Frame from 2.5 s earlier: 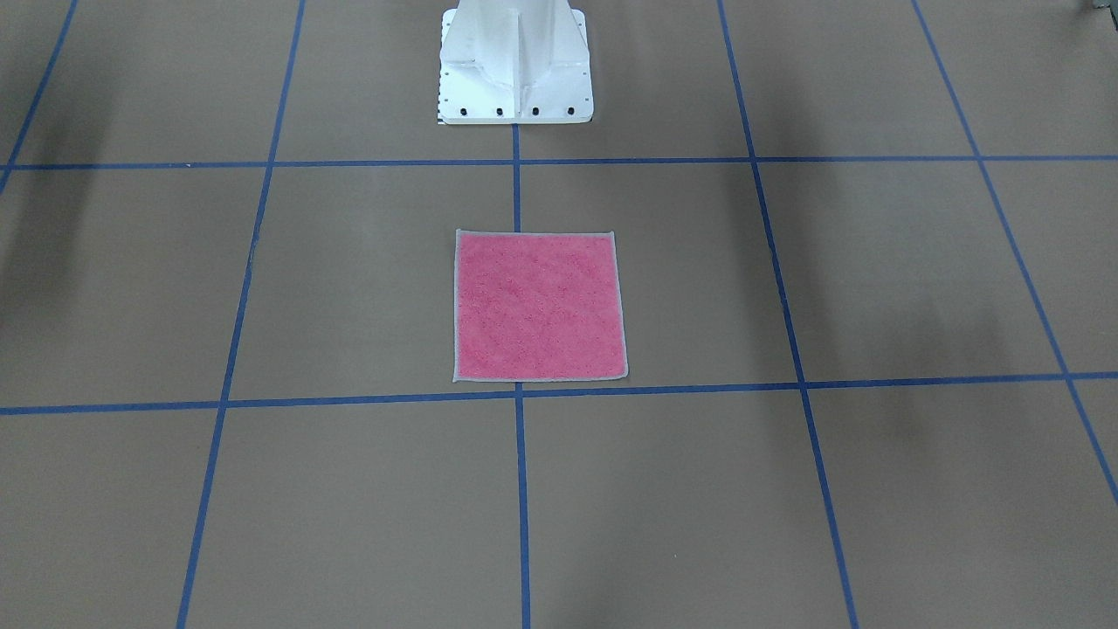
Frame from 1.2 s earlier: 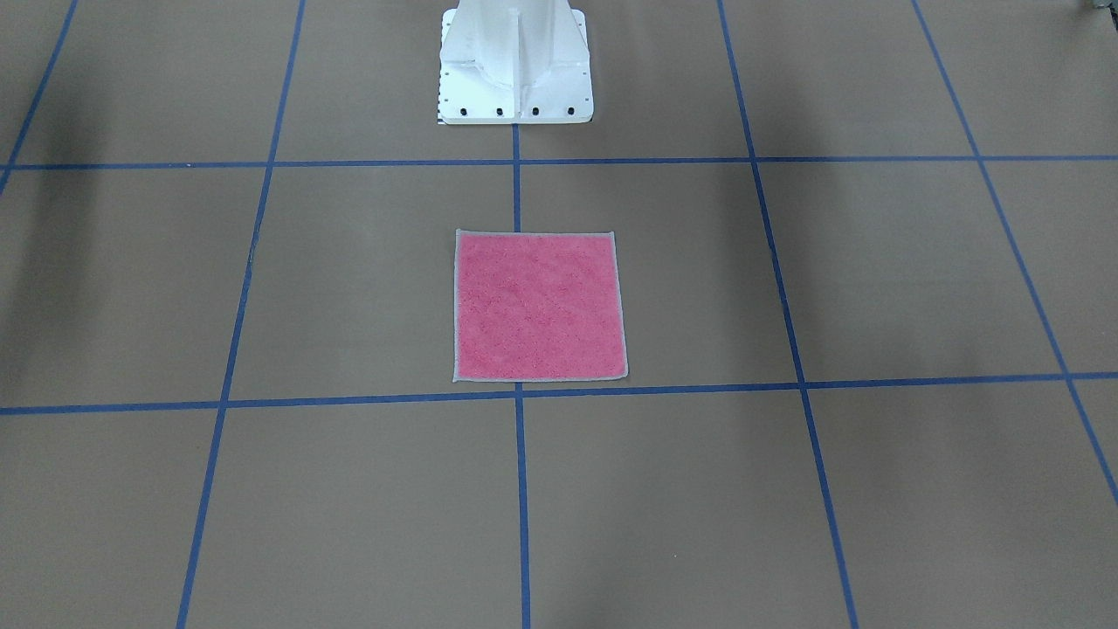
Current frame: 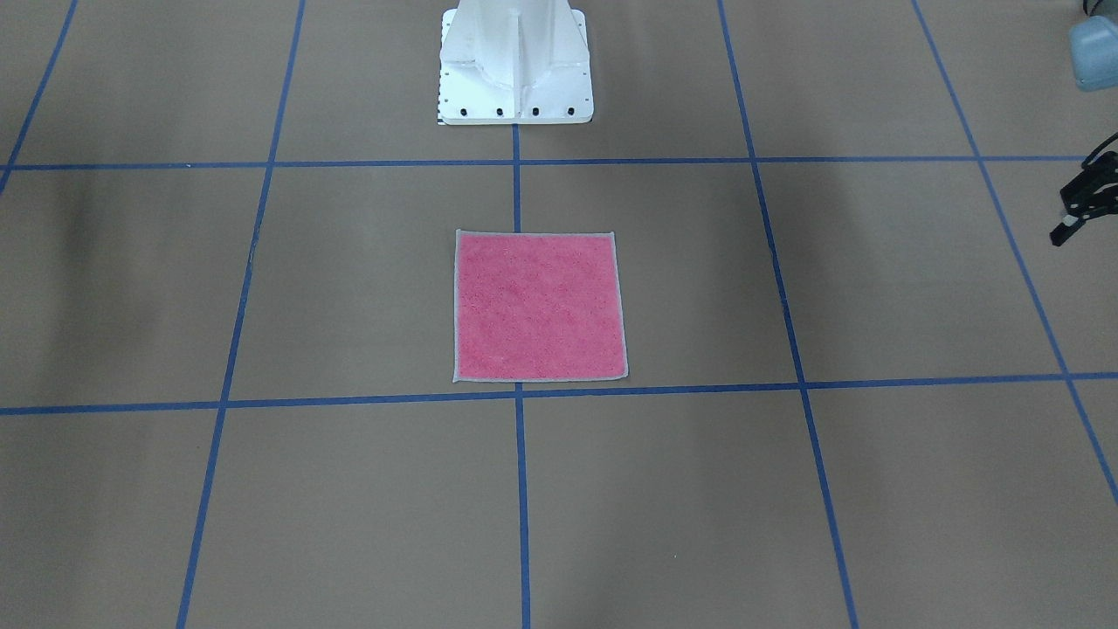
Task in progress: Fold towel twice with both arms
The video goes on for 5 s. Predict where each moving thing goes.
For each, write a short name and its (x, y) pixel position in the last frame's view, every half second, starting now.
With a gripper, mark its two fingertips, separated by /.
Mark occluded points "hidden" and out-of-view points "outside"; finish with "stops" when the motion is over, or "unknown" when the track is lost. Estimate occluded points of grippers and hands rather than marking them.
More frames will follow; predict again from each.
robot's left gripper: (1086, 271)/(1015, 245) (964, 274)/(905, 251) (847, 289)/(791, 275) (750, 271)/(709, 279) (667, 256)/(634, 270) (651, 251)/(619, 265) (653, 251)/(621, 266) (655, 252)/(623, 267) (655, 252)/(624, 267) (656, 252)/(624, 267) (645, 246)/(612, 259)
robot's right gripper: (28, 260)/outside (222, 276)/(165, 277) (342, 263)/(297, 256) (407, 247)/(374, 230) (449, 234)/(419, 216) (469, 235)/(443, 218) (465, 238)/(444, 223) (467, 239)/(451, 227) (468, 241)/(457, 233) (467, 240)/(461, 235) (465, 237)/(465, 237)

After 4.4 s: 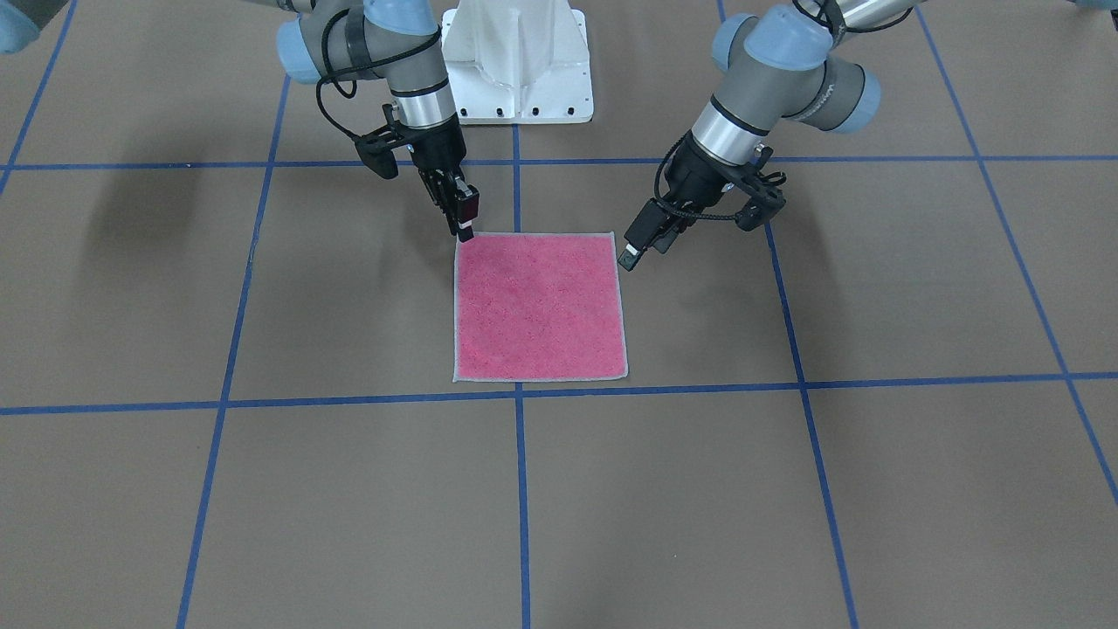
robot's left gripper: (656, 252)/(624, 267) (650, 249)/(618, 263) (617, 229)/(586, 241) (603, 222)/(579, 232) (606, 225)/(583, 236) (612, 230)/(588, 241) stops

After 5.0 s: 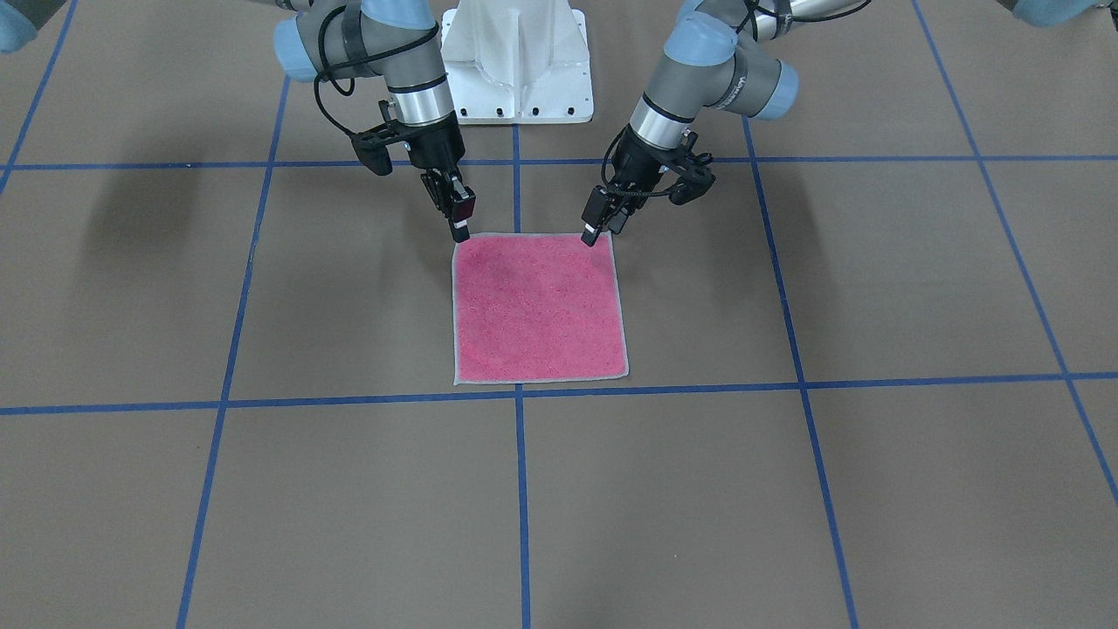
pink and grey towel: (538, 306) (538, 306) (538, 306) (538, 306) (538, 306) (538, 306) (538, 306) (538, 306) (535, 296) (530, 280) (526, 267)
robot's left gripper: (611, 234)/(586, 244) (611, 235)/(586, 246) (607, 237)/(583, 247) (604, 242)/(583, 251) (604, 242)/(585, 249) (598, 243)/(589, 246) (596, 241)/(589, 243) (596, 240)/(590, 242) (590, 236)/(590, 236) (586, 205)/(586, 205) (585, 201)/(585, 201)
robot's right gripper: (463, 241)/(463, 241) (463, 241)/(463, 241) (463, 241)/(463, 241) (463, 241)/(463, 241) (462, 241)/(462, 241) (461, 241)/(461, 241) (461, 242)/(461, 241) (461, 241)/(461, 241) (463, 234)/(463, 234) (459, 203)/(459, 203) (452, 204)/(452, 204)

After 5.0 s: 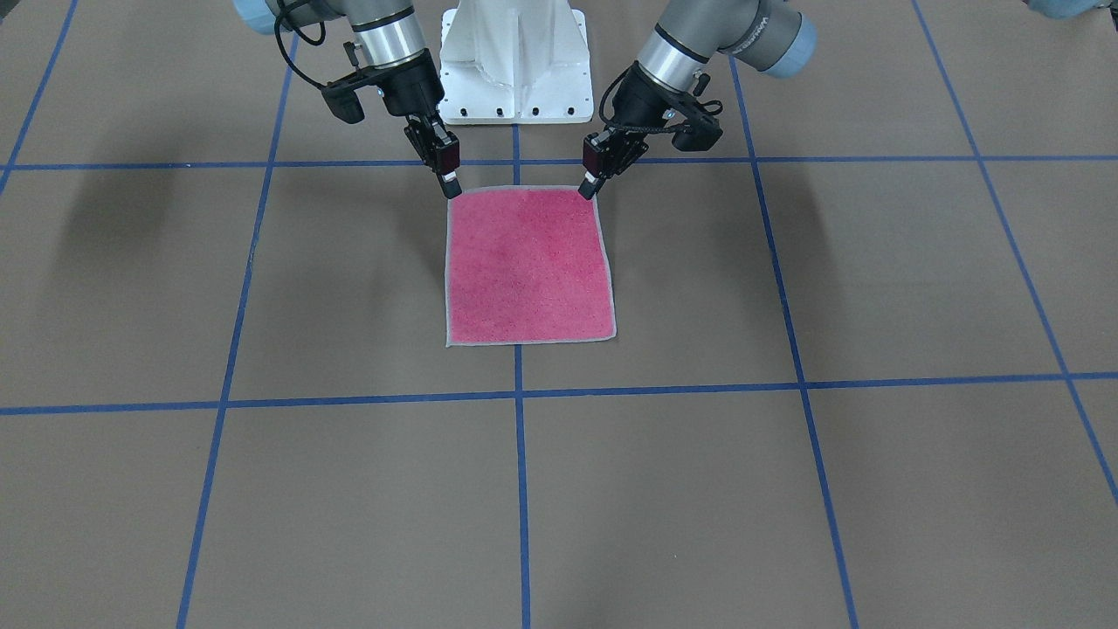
pink and grey towel: (526, 266) (527, 281) (526, 290) (526, 296) (527, 301) (527, 307) stops
robot's left gripper: (584, 199)/(584, 199) (588, 227)/(588, 227) (579, 259)/(579, 259) (588, 271)/(588, 271) (594, 279)/(594, 279) (600, 288)/(600, 288) (611, 292)/(596, 297) (628, 283)/(589, 296) (605, 286)/(564, 300) (593, 299)/(552, 315) (590, 313)/(549, 331)
robot's right gripper: (454, 200)/(454, 200) (448, 247)/(447, 246) (444, 266)/(444, 266) (442, 283)/(442, 283) (444, 292)/(444, 292) (442, 295)/(442, 294) (445, 303)/(436, 298) (449, 311)/(413, 291) (447, 310)/(406, 290) stops

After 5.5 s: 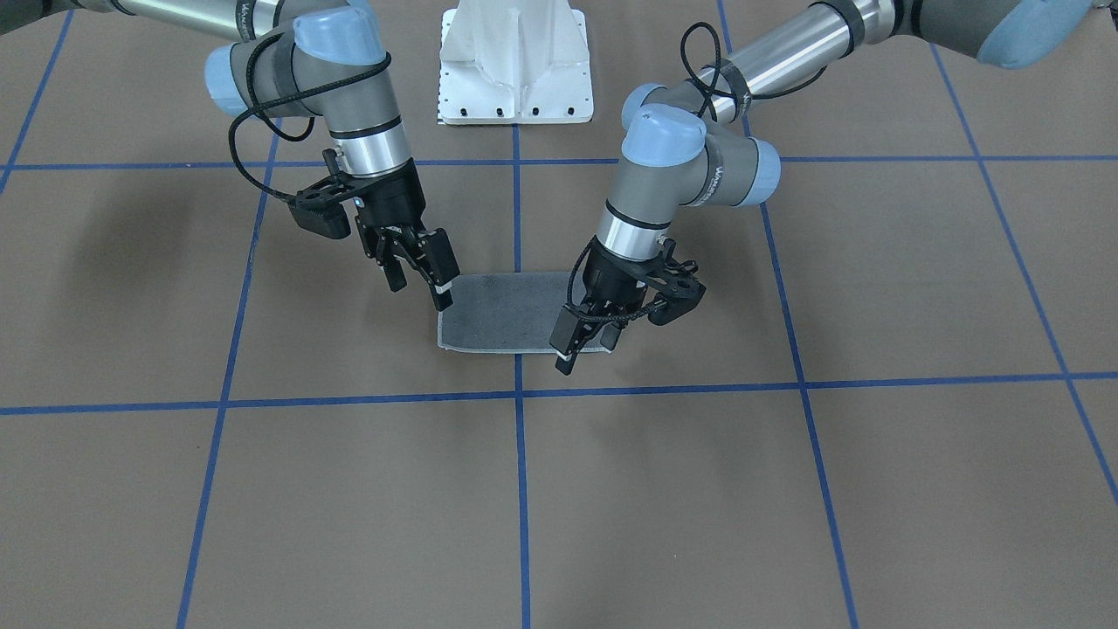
robot's left gripper: (605, 349)/(564, 370) (604, 322)/(558, 337) (632, 274)/(586, 278) (629, 267)/(587, 267) (617, 262)/(580, 269) (613, 273)/(585, 280) stops
robot's right gripper: (443, 309)/(401, 291) (431, 304)/(386, 288) (379, 319)/(327, 304) (322, 332)/(263, 320) (237, 335)/(167, 333) (221, 334)/(150, 334) stops

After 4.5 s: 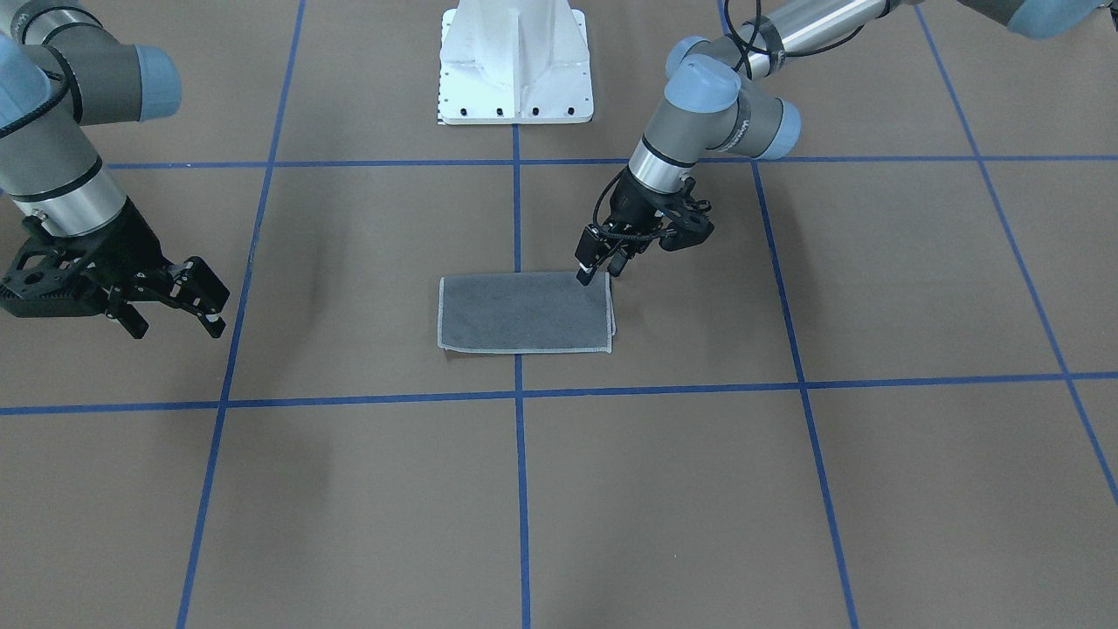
pink and grey towel: (526, 313) (526, 313) (532, 313) (542, 313) (553, 312) (569, 307) (586, 303) (578, 305) (569, 308) stops
robot's left gripper: (611, 275)/(581, 283) (607, 279)/(586, 285) (603, 282)/(591, 286) (603, 288)/(602, 288) (636, 288)/(636, 288) (675, 283)/(675, 283) (617, 268)/(616, 268) (551, 274)/(551, 274) (530, 289)/(529, 289) (530, 287)/(508, 287) (569, 276)/(508, 273)
robot's right gripper: (219, 332)/(148, 333) (219, 332)/(148, 333) (220, 333)/(149, 334) (220, 333)/(149, 334) (219, 334)/(147, 335) (217, 334)/(146, 335) (217, 334)/(146, 335) (217, 334)/(146, 335) (217, 335)/(146, 335) (216, 335)/(145, 335) (163, 345)/(89, 346)

